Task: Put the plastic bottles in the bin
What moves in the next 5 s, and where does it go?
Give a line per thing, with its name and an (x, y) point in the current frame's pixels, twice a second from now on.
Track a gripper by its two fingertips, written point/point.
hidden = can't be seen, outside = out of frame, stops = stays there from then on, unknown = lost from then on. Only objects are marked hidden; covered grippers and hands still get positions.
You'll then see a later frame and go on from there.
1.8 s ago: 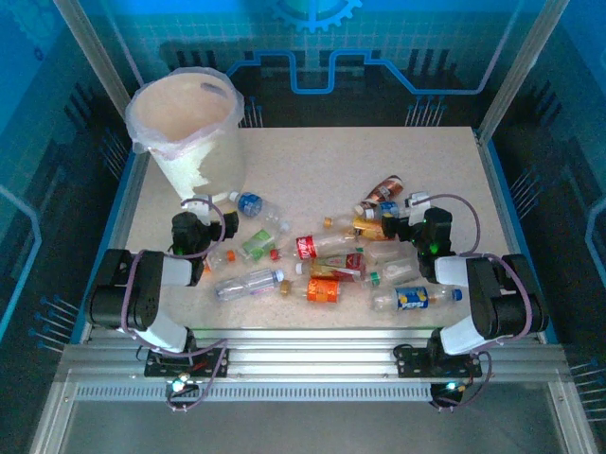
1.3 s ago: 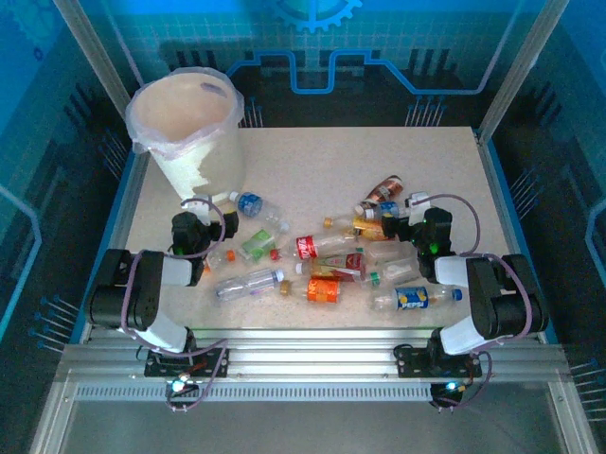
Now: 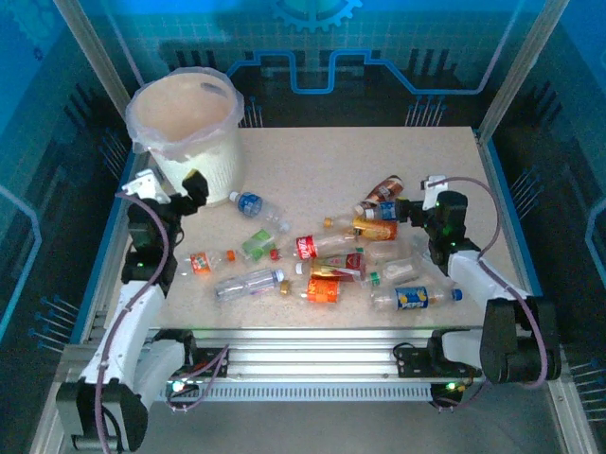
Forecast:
white bin with plastic liner: (188, 135) (188, 135) (188, 135) (188, 135) (195, 133) (206, 129) (238, 120) (264, 126) (291, 131) (300, 137) (308, 140)
robot's left gripper: (162, 184)/(194, 172) (121, 146)/(151, 120) (103, 144)/(123, 112) (116, 141)/(131, 111) (134, 142)/(145, 114) (156, 127)/(164, 105) (189, 104)/(198, 87) (217, 106)/(227, 94) (240, 111)/(249, 102) (248, 118)/(257, 110) (258, 120)/(267, 111)
robot's right gripper: (403, 198)/(437, 196) (412, 190)/(448, 191) (407, 193)/(443, 193) (408, 195)/(444, 195) (407, 194)/(443, 194) (406, 195)/(442, 195) (405, 197)/(440, 196) (405, 192)/(441, 192) stops

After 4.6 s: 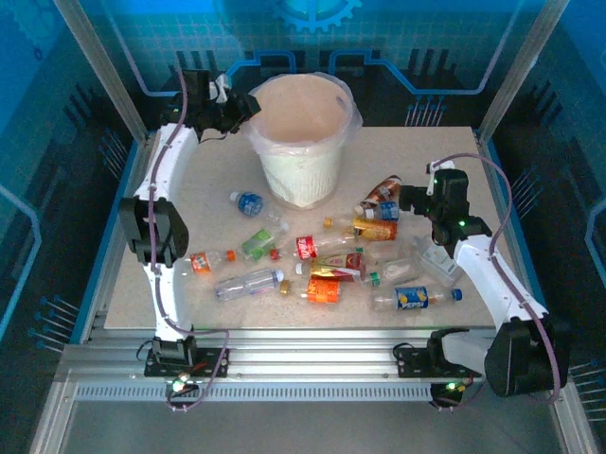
clear bottle with orange cap: (204, 262) (204, 262) (204, 262) (204, 262) (204, 262) (204, 262) (204, 262) (204, 262) (204, 262) (201, 259) (195, 225)
robot's left gripper: (251, 118)/(260, 110) (259, 120)/(269, 110) (232, 111)/(249, 88) (173, 128)/(192, 103) (162, 201)/(183, 175) (165, 250)/(184, 221) (175, 292)/(189, 260) (194, 296)/(208, 266) (198, 279)/(208, 248) (198, 263)/(205, 235) (201, 254)/(204, 239)
robot's right gripper: (409, 190)/(445, 191) (410, 192)/(446, 194) (416, 188)/(453, 193) (420, 191)/(457, 198) (426, 191)/(464, 199) (425, 196)/(461, 205) (422, 197)/(458, 206) (420, 198)/(456, 207) (419, 201)/(455, 209) stops

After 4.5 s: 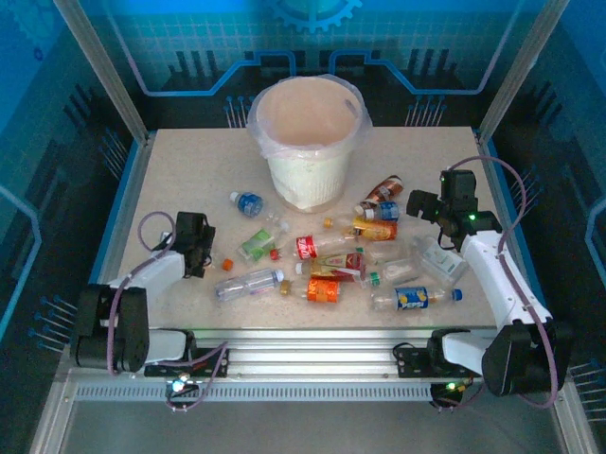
clear bottle with orange cap: (201, 259) (195, 225) (188, 191) (191, 146) (224, 85) (270, 52) (296, 56) (313, 96) (315, 119) (316, 127) hidden
robot's left gripper: (198, 263)/(205, 235) (200, 254)/(204, 240) (188, 209)/(192, 196) (182, 147)/(191, 136) (209, 75)/(221, 67) (265, 41)/(278, 36) (291, 48)/(303, 45) (310, 89)/(323, 88) (312, 115)/(324, 116) (311, 120)/(327, 121) (305, 116)/(333, 117)
robot's right gripper: (417, 201)/(453, 210) (417, 202)/(451, 211) (415, 196)/(449, 206) (414, 196)/(448, 208) (415, 198)/(449, 210) (416, 205)/(450, 218) (416, 205)/(450, 218) (420, 209)/(454, 224) (426, 214)/(460, 231) (432, 231)/(465, 252) (434, 249)/(465, 271)

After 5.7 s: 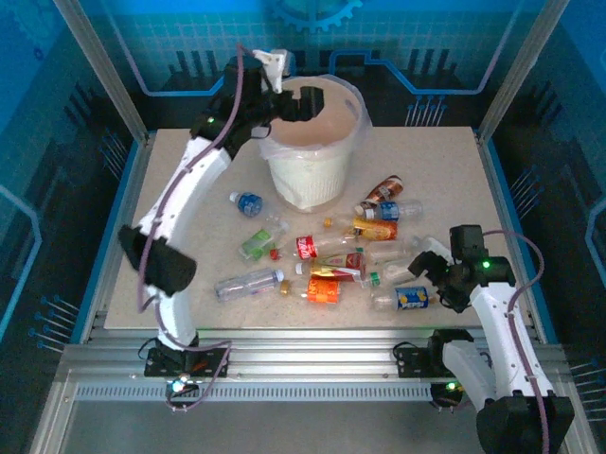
Pepsi bottle with blue cap: (415, 298) (415, 298) (415, 298) (414, 297) (413, 296) (412, 295) (412, 293) (414, 293) (419, 282) (430, 235) (413, 156)
brown coffee bottle: (381, 194) (381, 194) (381, 194) (381, 194) (381, 194) (380, 193) (377, 189) (371, 184) (357, 178) (364, 180) (367, 181)
blue-label water bottle: (394, 211) (394, 211) (394, 211) (394, 211) (395, 210) (395, 208) (394, 204) (388, 196) stops
square clear bottle with white label: (439, 260) (439, 260) (439, 260) (439, 257) (439, 254) (438, 251) (438, 247) stops
robot's left gripper: (288, 93)/(320, 96) (296, 182)/(325, 202) (317, 263)/(331, 299) (313, 264)/(326, 298) (312, 264)/(326, 296) (310, 261)/(325, 293) (309, 259)/(325, 290) (308, 258)/(324, 290) (307, 258)/(324, 290) (307, 256)/(324, 287) (302, 246)/(324, 278)
robot's right gripper: (416, 271)/(444, 296) (405, 284)/(431, 308) (400, 288)/(424, 311) (394, 286)/(417, 309) (389, 284)/(412, 307) (390, 285)/(410, 305) (394, 286)/(409, 302) (400, 289)/(411, 301) (408, 278)/(419, 289) (418, 237)/(429, 245) (400, 162)/(412, 168)

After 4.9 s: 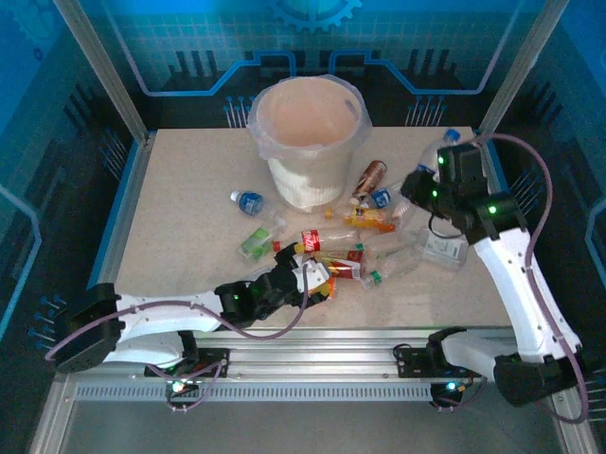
Pepsi bottle with blue cap: (423, 179) (372, 66) (323, 56) (307, 72) (299, 89) (319, 137) (322, 157) stops
robot's left gripper: (304, 250)/(324, 282) (294, 231)/(323, 260) (281, 223)/(315, 248) (262, 220)/(299, 240) (251, 219)/(289, 234) (233, 221)/(272, 225) (213, 239)/(248, 227) (211, 263)/(236, 239) (219, 289)/(236, 258) (234, 301)/(245, 267) (238, 300)/(246, 266)
robot's right gripper: (409, 185)/(421, 191) (360, 80)/(374, 81) (315, 68)/(328, 66) (296, 85)/(308, 80) (293, 106)/(308, 100) (290, 127)/(314, 115) (292, 115)/(323, 100) (321, 108)/(358, 99) (340, 146)/(377, 141) (354, 160)/(390, 157) (360, 165)/(396, 165)

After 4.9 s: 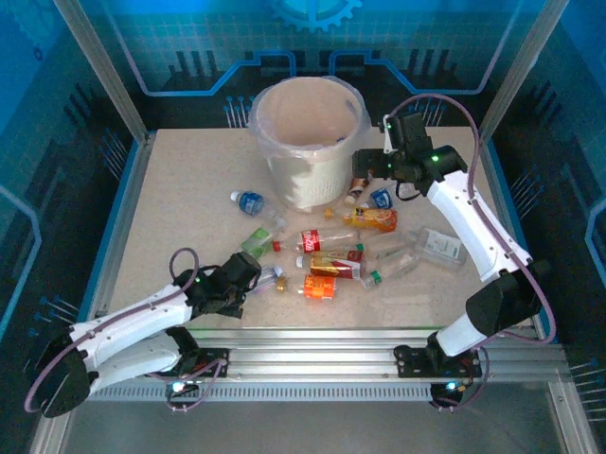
clear bottle with white cap: (249, 285) (249, 285) (246, 287) (244, 289) (240, 267) (241, 217) (261, 140) (295, 69) (317, 84) (322, 101) (322, 110)
robot's left gripper: (238, 300)/(247, 266) (238, 302)/(246, 272) (238, 301)/(243, 274) (238, 301)/(243, 278) (235, 269)/(238, 253) (234, 225)/(241, 214) (247, 124)/(261, 120) (290, 63)/(305, 63) (314, 77)/(327, 80) (318, 95)/(330, 98) (315, 102)/(334, 108)
robot's right gripper: (360, 164)/(397, 164) (359, 165)/(395, 165) (358, 168)/(394, 168) (356, 175)/(391, 174) (347, 231)/(383, 228) (346, 279)/(380, 277) (348, 269)/(383, 269) (350, 266)/(385, 267) (352, 263)/(387, 266) (354, 261)/(390, 265) (357, 261)/(393, 265)

